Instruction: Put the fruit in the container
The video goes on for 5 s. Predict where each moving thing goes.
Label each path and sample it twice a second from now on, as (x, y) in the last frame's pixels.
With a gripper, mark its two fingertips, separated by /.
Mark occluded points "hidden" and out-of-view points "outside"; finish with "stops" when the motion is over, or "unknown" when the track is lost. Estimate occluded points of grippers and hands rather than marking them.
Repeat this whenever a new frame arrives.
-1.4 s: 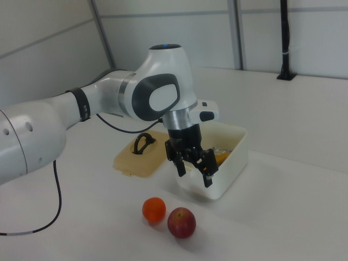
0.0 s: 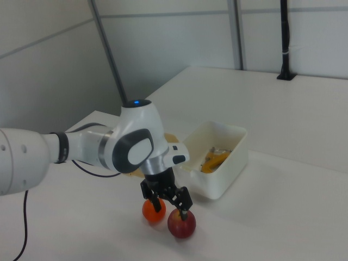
red apple: (182, 222) (182, 222) (186, 207) (194, 180) (201, 152) (205, 163) (209, 174) stops
orange: (154, 210) (154, 210) (154, 210) (154, 210) (154, 210) (154, 210) (154, 210) (154, 210) (162, 191) (172, 167) (183, 144)
gripper: (184, 218)/(160, 211) (193, 226)/(169, 219) (194, 221)/(172, 217) (198, 162)/(176, 154) (212, 156)/(192, 148) (189, 167)/(166, 159) (158, 196)/(135, 190) (163, 213)/(139, 209) (164, 212)/(144, 211) (167, 180)/(149, 178) (190, 146)/(172, 141)

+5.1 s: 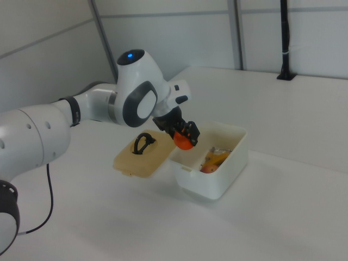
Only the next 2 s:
orange: (185, 139) (187, 148) (189, 158) (190, 167) (190, 167)
gripper: (195, 144)/(177, 138) (205, 156)/(184, 149) (204, 168)/(182, 159) (204, 170)/(181, 162) (200, 175)/(178, 167)

